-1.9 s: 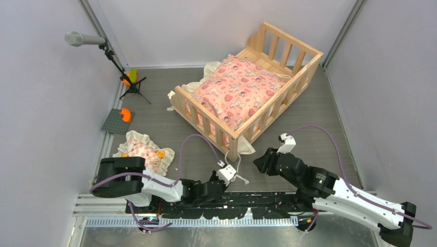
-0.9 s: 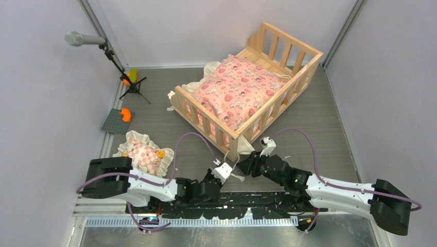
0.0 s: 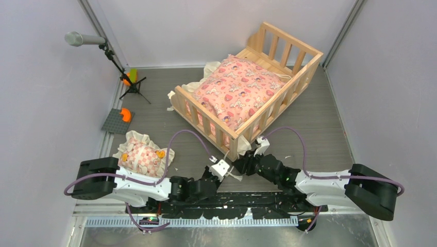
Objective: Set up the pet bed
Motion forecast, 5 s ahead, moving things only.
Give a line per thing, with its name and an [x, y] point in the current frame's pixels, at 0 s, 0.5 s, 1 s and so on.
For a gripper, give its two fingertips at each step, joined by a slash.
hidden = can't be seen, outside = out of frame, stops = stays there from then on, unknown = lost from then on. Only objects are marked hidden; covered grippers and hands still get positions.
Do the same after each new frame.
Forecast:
cream tie cord: [231, 167] [231, 166] [235, 166] [239, 164] [238, 162] stops
robot's left gripper: [223, 173]/[224, 174] [224, 173]/[224, 173] [232, 166]/[232, 166] [236, 162]/[237, 163] [238, 162]/[239, 163] [243, 163]/[244, 163] [246, 162]/[247, 162] [247, 160]/[249, 161] [245, 159]/[246, 160] stops
robot's right gripper: [233, 162]/[237, 161] [235, 160]/[236, 159] [238, 162]/[239, 162] [241, 168]/[241, 167] [240, 172]/[241, 171] [242, 173]/[242, 173] [243, 175]/[245, 174] [247, 172]/[250, 170] [258, 159]/[263, 159] [259, 152]/[266, 153] [257, 149]/[260, 150]

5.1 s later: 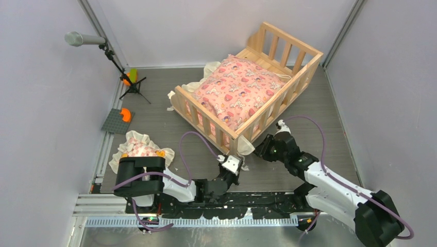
cream tie cord: [240, 160] [240, 160] [240, 161] [239, 161] [238, 162] [237, 162] [236, 162] [235, 162] [232, 162] [229, 163] [227, 164]
robot's left gripper: [242, 160]/[243, 160] [242, 160]/[243, 160] [242, 160]/[243, 160] [242, 160]/[242, 160] [238, 160]/[239, 160] [236, 159]/[236, 160] [235, 159]/[235, 159] [234, 159]/[234, 159] [232, 158]/[232, 158] [229, 157]/[230, 157] [227, 156]/[228, 156]
robot's right gripper: [253, 151]/[256, 152] [245, 150]/[246, 151] [241, 153]/[242, 153] [240, 157]/[240, 157] [241, 158]/[242, 158] [240, 157]/[240, 157] [237, 160]/[237, 160] [237, 158]/[237, 158] [232, 160]/[232, 160] [230, 161]/[230, 161] [227, 164]/[227, 164]

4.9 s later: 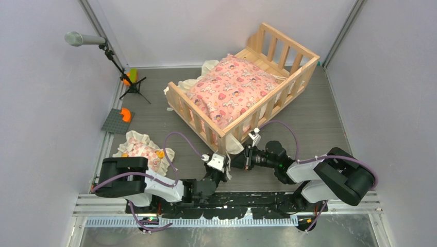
robot's right gripper: [227, 164]/[227, 164] [226, 166]/[227, 166] [227, 165]/[230, 163] [225, 165]/[228, 162] [226, 165]/[229, 161] [227, 162]/[231, 158] [229, 156]/[232, 153] [230, 156]/[233, 153] [233, 161]/[235, 158] [228, 163]/[232, 158] [225, 161]/[230, 156]

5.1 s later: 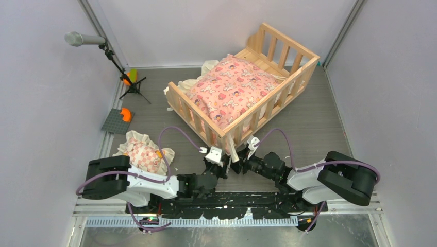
robot's left gripper: [228, 154]/[229, 155] [228, 155]/[229, 155] [226, 155]/[234, 158] [223, 154]/[234, 158] [224, 157]/[228, 159] [226, 162]/[232, 166] [228, 159]/[236, 163] [229, 158]/[237, 161] stops
robot's right gripper: [225, 160]/[229, 155] [227, 157]/[227, 157] [227, 156]/[227, 156] [233, 151]/[233, 151] [236, 153]/[236, 153] [235, 152]/[235, 152] [235, 152]/[235, 152] stops

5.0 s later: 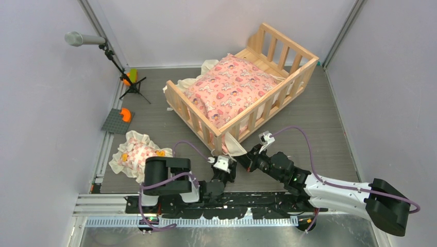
robot's left gripper: [231, 157]/[237, 159] [234, 159]/[235, 159] [227, 164]/[227, 164] [228, 166]/[228, 166] [210, 163]/[211, 163] [193, 156]/[194, 157] [190, 153]/[190, 153] [189, 151]/[189, 151] [187, 150]/[196, 154] [181, 146]/[199, 154] [175, 142]/[195, 150]
robot's right gripper: [235, 156]/[235, 156] [235, 156]/[235, 156] [239, 152]/[239, 152] [242, 152]/[242, 152] [242, 153]/[242, 153] [247, 150]/[247, 150] [260, 150]/[260, 150] [262, 150]/[262, 150] [262, 150]/[268, 151] [269, 145]/[276, 147] [276, 145]/[284, 148]

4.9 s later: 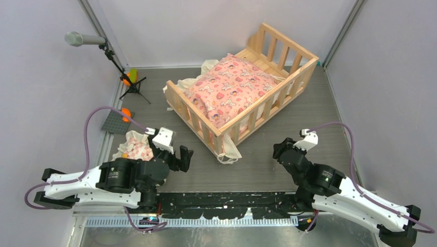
wooden slatted pet bed: [240, 89] [240, 89] [240, 89] [240, 89] [244, 92] [254, 100] [254, 100] [246, 96] stops
pink patterned mattress with cream frill: [229, 93] [229, 93] [229, 93] [229, 93] [232, 95] [240, 100] [241, 96] [237, 91] stops
cream tie cord: [227, 159] [226, 160] [225, 160] [225, 160] [221, 159] [210, 158] [199, 148] [191, 140] stops
robot's left gripper: [174, 143]/[194, 150] [183, 119]/[210, 122] [178, 91]/[205, 86] [176, 101]/[199, 93] [186, 107]/[200, 104] [183, 97]/[187, 96] [183, 78]/[188, 79] [169, 66]/[182, 68] [136, 71]/[159, 68] [169, 118]/[185, 120] [183, 125]/[197, 126]
robot's right gripper: [275, 146]/[284, 148] [282, 136]/[292, 139] [281, 138]/[291, 141] [282, 140]/[292, 142] [281, 140]/[291, 142] [282, 140]/[292, 143] [282, 134]/[293, 135] [285, 124]/[299, 124] [297, 81]/[320, 85] [306, 79]/[325, 84] [307, 83]/[313, 85]

